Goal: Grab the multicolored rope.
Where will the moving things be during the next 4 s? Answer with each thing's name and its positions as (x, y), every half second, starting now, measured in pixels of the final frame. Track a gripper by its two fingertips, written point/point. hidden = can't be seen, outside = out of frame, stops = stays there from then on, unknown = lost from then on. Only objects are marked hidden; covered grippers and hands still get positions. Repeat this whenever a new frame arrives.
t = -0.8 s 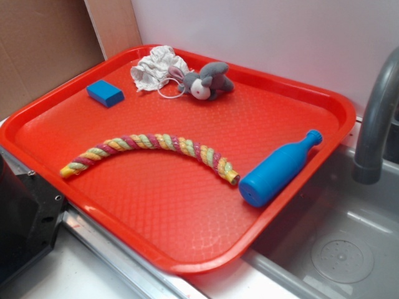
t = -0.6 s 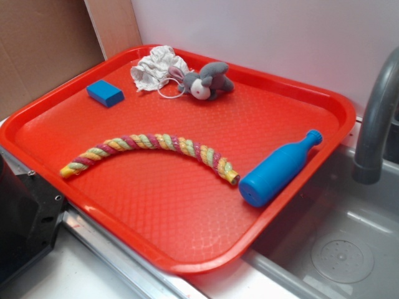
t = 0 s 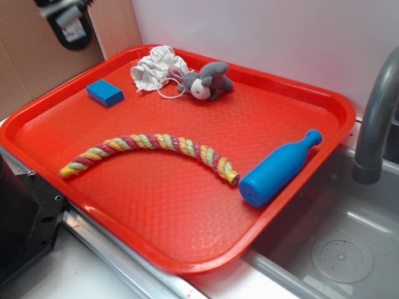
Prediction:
multicolored rope: (153, 143) (153, 143) (153, 143) (153, 143) (153, 143) (153, 144) (145, 148) (92, 87) (61, 50)
robot's right gripper: (70, 20)/(83, 37) (114, 39)/(118, 60) (127, 55)/(126, 79) (157, 106)/(150, 136) (172, 123)/(166, 156) (176, 137)/(172, 161) (163, 138)/(161, 152) (111, 50)/(119, 57) outside

